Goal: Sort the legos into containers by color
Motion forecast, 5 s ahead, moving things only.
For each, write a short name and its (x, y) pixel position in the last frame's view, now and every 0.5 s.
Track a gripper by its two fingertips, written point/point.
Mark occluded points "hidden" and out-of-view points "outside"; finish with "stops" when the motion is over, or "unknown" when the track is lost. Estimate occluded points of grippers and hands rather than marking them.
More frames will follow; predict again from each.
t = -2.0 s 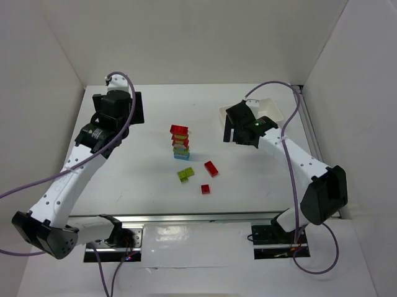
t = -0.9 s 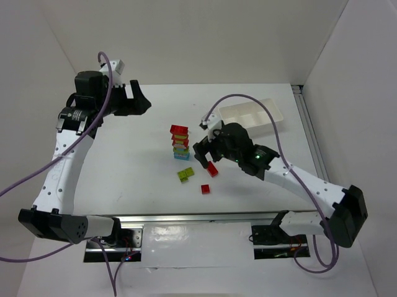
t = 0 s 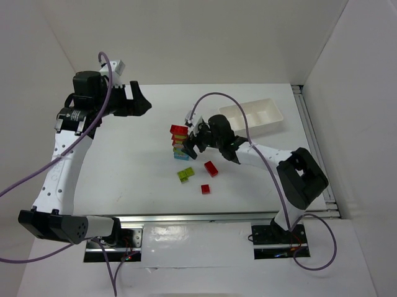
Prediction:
red scalloped brick: (179, 130) (179, 129) (179, 121) (203, 97) (201, 106) (193, 111) (193, 110) (199, 104) (217, 91) (219, 105) (209, 112)
lime curved brick: (181, 136) (180, 135) (179, 128) (201, 104) (201, 113) (194, 119) (194, 117) (199, 110) (216, 97) (218, 111) (209, 119)
red arched brick: (180, 140) (180, 140) (178, 131) (198, 108) (197, 119) (190, 124) (190, 122) (196, 116) (212, 101) (215, 115) (205, 124)
red flower brick with lime piece: (180, 145) (180, 145) (177, 137) (194, 117) (194, 129) (189, 135) (189, 133) (194, 127) (207, 111) (213, 125) (203, 135)
small blue brick: (180, 149) (180, 148) (177, 143) (192, 125) (193, 139) (188, 145) (187, 143) (192, 137) (204, 120) (211, 134) (202, 145)
teal block with lime top: (181, 155) (181, 154) (178, 150) (190, 134) (190, 150) (186, 158) (186, 157) (185, 152) (175, 141) stops
robot's left gripper: (130, 103)/(150, 104) (129, 104)/(149, 105) (130, 103)/(150, 105) (150, 132)/(163, 134) (168, 137)/(175, 142) (181, 141)/(186, 148) (184, 150)/(186, 152) (182, 145)/(184, 147) (171, 136)/(174, 135) (163, 138)/(175, 133) (182, 125)/(186, 127)
robot's right gripper: (181, 150)/(191, 134) (178, 145)/(184, 136) (177, 141)/(181, 136) (196, 117)/(199, 114) (195, 129)/(196, 127) (189, 136)/(189, 134) (188, 134)/(189, 133) (196, 123)/(197, 121) (208, 111)/(212, 110) (212, 126)/(216, 125) (204, 135)/(205, 134)

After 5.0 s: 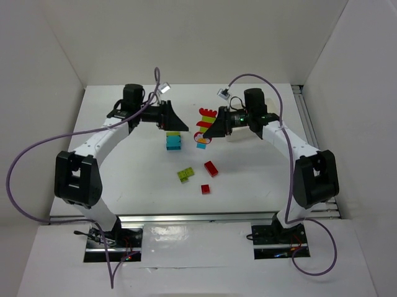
red scalloped brick: (208, 113) (206, 110) (202, 111) (199, 111) (198, 113) (197, 114) (200, 112) (215, 102) (220, 114) (218, 114) (212, 115)
lime curved brick: (208, 119) (207, 117) (203, 117) (199, 118) (198, 119) (198, 121) (202, 118) (216, 108) (222, 119) (219, 120) (214, 121)
red arched brick: (204, 124) (202, 123) (199, 123) (196, 124) (196, 125) (196, 126) (200, 123) (212, 113) (218, 125) (216, 126) (211, 127)
red flower brick with lime piece: (203, 135) (201, 134) (198, 134) (195, 135) (195, 137) (195, 138) (193, 138) (190, 137) (192, 138) (194, 148) (194, 148)
small blue brick: (201, 145) (199, 144) (197, 145) (193, 145) (192, 147) (192, 148) (191, 148) (188, 146) (192, 146) (197, 154) (197, 154)
robot's left gripper: (184, 127)/(188, 128) (196, 137)/(197, 139) (198, 137)/(198, 138) (193, 137)/(194, 138) (193, 138)/(194, 139) (193, 140)/(193, 141) (192, 141)/(193, 141) (187, 141)/(190, 140) (184, 138)/(195, 137) (190, 130)/(197, 129) (205, 133)/(204, 131)
robot's right gripper: (203, 135)/(205, 134) (201, 134)/(202, 132) (197, 134)/(199, 132) (204, 122)/(210, 119) (202, 115)/(204, 114) (200, 112)/(201, 112) (199, 112)/(200, 112) (219, 98)/(222, 99) (223, 113)/(227, 114) (220, 113)/(223, 114) (215, 115)/(216, 115)

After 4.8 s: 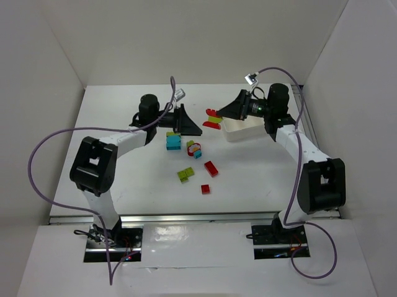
red scalloped brick: (213, 113) (209, 118) (208, 118) (221, 110) (244, 104) (277, 107) (274, 113) (250, 110) (226, 109) (218, 112) (216, 112)
lime curved brick: (215, 119) (212, 124) (211, 124) (222, 116) (243, 110) (273, 113) (271, 118) (250, 116) (227, 115) (220, 118) (218, 118)
red arched brick: (212, 125) (209, 130) (208, 131) (205, 126) (213, 118) (234, 110) (231, 121) (231, 128) stops
robot's left gripper: (201, 134)/(202, 132) (205, 132)/(204, 131) (208, 134)/(208, 134) (205, 138)/(206, 138) (205, 110)/(208, 110) (228, 118)/(233, 118) (225, 117)/(237, 117) (213, 117)/(221, 117) (216, 125)/(217, 124) (219, 125)/(219, 123) (220, 122)/(219, 121)
robot's right gripper: (217, 112)/(219, 113) (212, 118)/(214, 118) (212, 118)/(213, 118) (224, 102)/(226, 103) (245, 108)/(251, 111) (282, 108)/(289, 112) (280, 115)/(287, 119) (249, 110)/(254, 112) (230, 108)/(231, 109) (220, 111)/(222, 111) (219, 111)/(221, 111)

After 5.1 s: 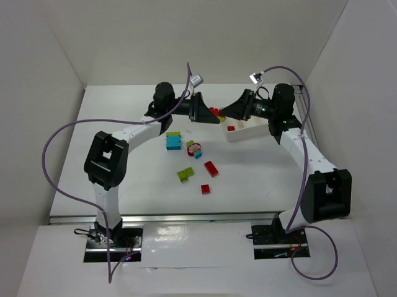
red scalloped brick: (216, 112) (236, 93) (231, 113) (230, 120) (227, 123) (202, 119) (192, 116) stops
lime curved brick: (218, 118) (210, 132) (203, 115) (202, 114) (189, 107) (174, 101) (183, 95) hidden (213, 117) stops
red arched brick: (231, 128) (231, 128) (231, 128) (231, 129) (229, 129) (205, 124) (195, 123) stops
white three-compartment tray: (251, 119) (251, 119) (251, 119) (251, 119) (249, 119) (225, 115) (213, 113) stops
robot's left gripper: (219, 123)/(219, 122) (208, 135)/(210, 134) (200, 118)/(203, 117) (198, 119)/(202, 118) (183, 110)/(187, 109) (170, 105)/(175, 104) (170, 98)/(175, 97) (206, 103)/(211, 103) (205, 107)/(219, 104) (192, 99)/(207, 97) (146, 101)/(165, 98)
robot's right gripper: (220, 111)/(222, 111) (238, 93)/(243, 95) (231, 115)/(237, 116) (222, 111)/(234, 112) (218, 124)/(223, 124) (190, 119)/(194, 119) (204, 105)/(214, 106) (263, 105)/(274, 111) (272, 107)/(284, 113) (230, 124)/(244, 126) (200, 167)/(214, 161)

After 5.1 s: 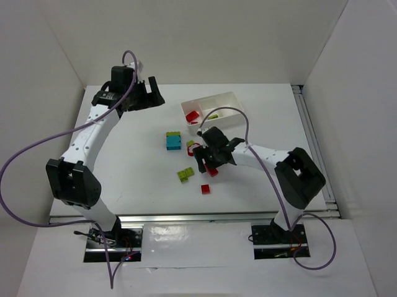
red rectangular brick: (211, 168) (210, 162) (204, 122) (198, 114) stops
small red square brick: (205, 189) (205, 189) (205, 189) (205, 189) (205, 189) (205, 189) hidden hidden hidden (193, 119) (193, 119)
robot's left gripper: (145, 105)/(163, 101) (145, 106)/(162, 102) (141, 106)/(159, 101) (139, 111)/(158, 107) (139, 111)/(158, 107) (139, 112)/(158, 108) (139, 114)/(158, 110) stops
robot's right gripper: (201, 169)/(214, 164) (208, 169)/(215, 166) (199, 110)/(206, 109) (190, 110)/(202, 107) (199, 127)/(213, 123) (195, 190)/(212, 182) (201, 193)/(208, 190) (196, 138)/(203, 136) (195, 112)/(201, 111) (192, 111)/(203, 109) (194, 152)/(210, 145)

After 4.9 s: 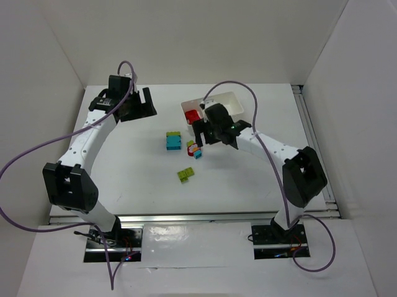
red flower brick with lime piece: (194, 148) hidden (192, 148) (195, 148) (199, 148) (202, 147) (204, 144) (190, 131) (178, 120) (178, 120) (182, 118)
robot's left gripper: (136, 117)/(155, 113) (138, 117)/(157, 113) (139, 118)/(157, 115) (166, 136)/(181, 134) (188, 142)/(199, 136) (198, 149)/(207, 144) (206, 143)/(208, 141) (187, 130)/(190, 127) (173, 119)/(176, 117) (172, 119)/(176, 116) (175, 114)/(178, 112)
robot's right gripper: (197, 141)/(213, 136) (194, 161)/(206, 154) (193, 156)/(199, 153) (200, 153)/(206, 149) (204, 155)/(211, 152) (206, 155)/(212, 152) (208, 154)/(215, 151) (212, 151)/(219, 149) (222, 109)/(230, 109) (226, 100)/(235, 100) (225, 103)/(236, 103)

